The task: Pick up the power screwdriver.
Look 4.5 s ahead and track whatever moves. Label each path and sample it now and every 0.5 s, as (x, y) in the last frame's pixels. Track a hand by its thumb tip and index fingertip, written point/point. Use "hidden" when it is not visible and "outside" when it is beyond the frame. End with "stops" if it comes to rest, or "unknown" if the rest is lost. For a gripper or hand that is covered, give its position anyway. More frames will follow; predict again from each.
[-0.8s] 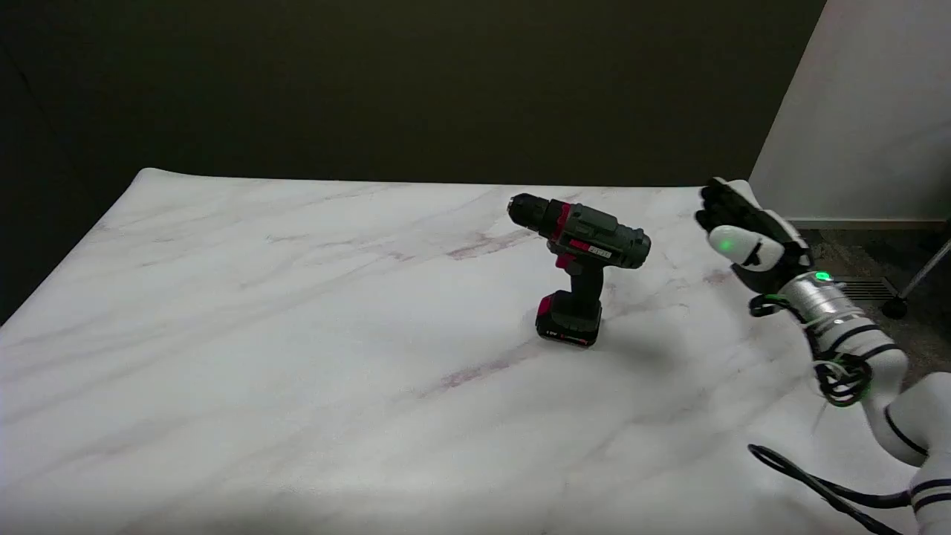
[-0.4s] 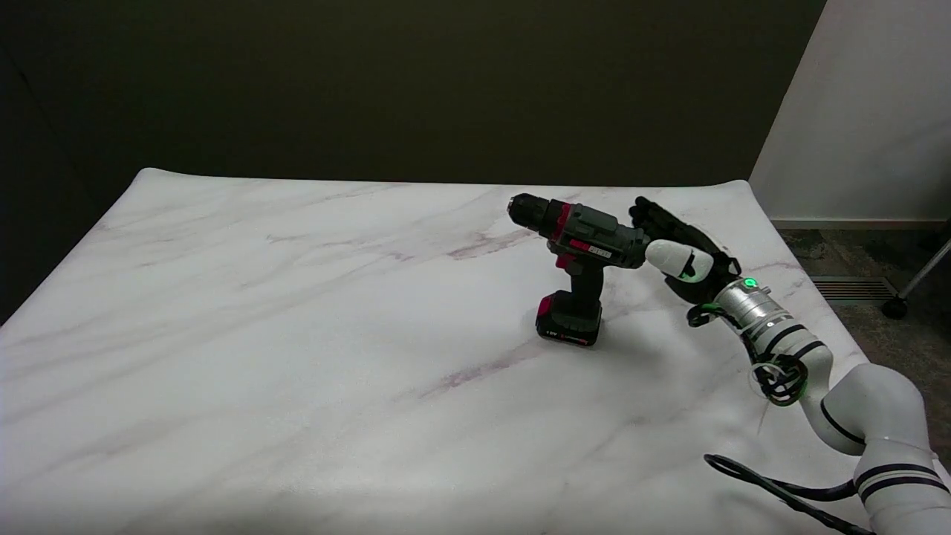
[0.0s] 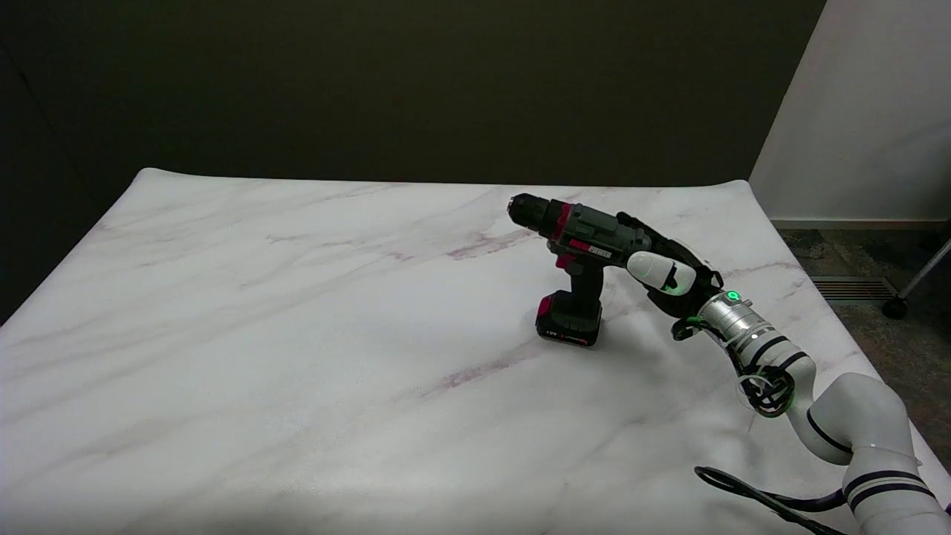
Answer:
five-fingered robot hand: (632, 263)/(621, 217) (624, 276)/(611, 233) (620, 305)/(605, 251) (606, 315)/(599, 254) (591, 321)/(592, 256) (575, 316)/(578, 257) (561, 312)/(565, 262) (557, 310)/(552, 273) (552, 307)/(540, 283) (550, 306)/(532, 290)

